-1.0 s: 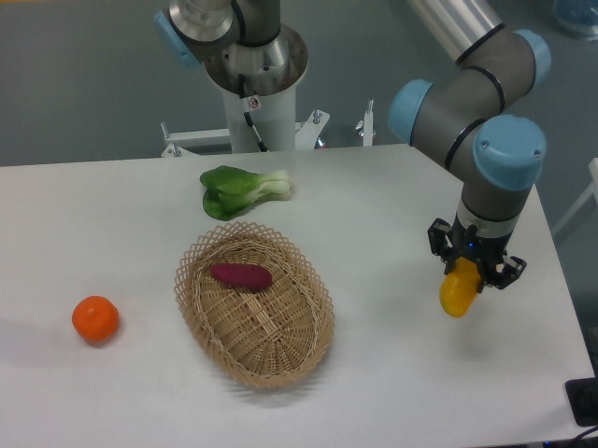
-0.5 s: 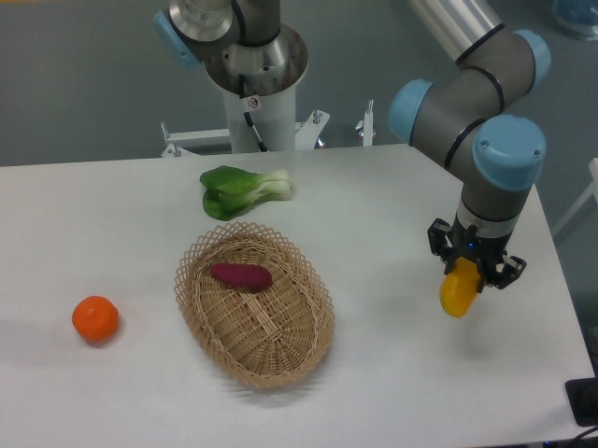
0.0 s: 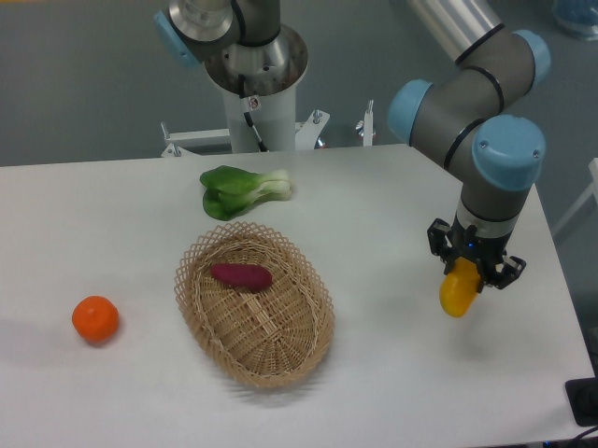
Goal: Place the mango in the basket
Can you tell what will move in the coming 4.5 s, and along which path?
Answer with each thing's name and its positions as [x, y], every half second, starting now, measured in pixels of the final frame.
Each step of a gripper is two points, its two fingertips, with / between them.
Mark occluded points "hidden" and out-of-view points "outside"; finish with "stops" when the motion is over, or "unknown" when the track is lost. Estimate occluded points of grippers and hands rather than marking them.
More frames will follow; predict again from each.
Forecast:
yellow mango: [461, 286] [455, 288] [421, 298] [359, 310] [299, 314] [268, 319] [258, 325] stops
gripper: [482, 287]/[452, 271] [480, 288]/[449, 271] [448, 302]/[417, 285] [377, 318]/[349, 301] [305, 325]/[281, 304] [259, 332]/[238, 309] [260, 341]/[231, 310] [270, 346]/[229, 319] [355, 328]/[309, 303] [428, 299]/[380, 272]

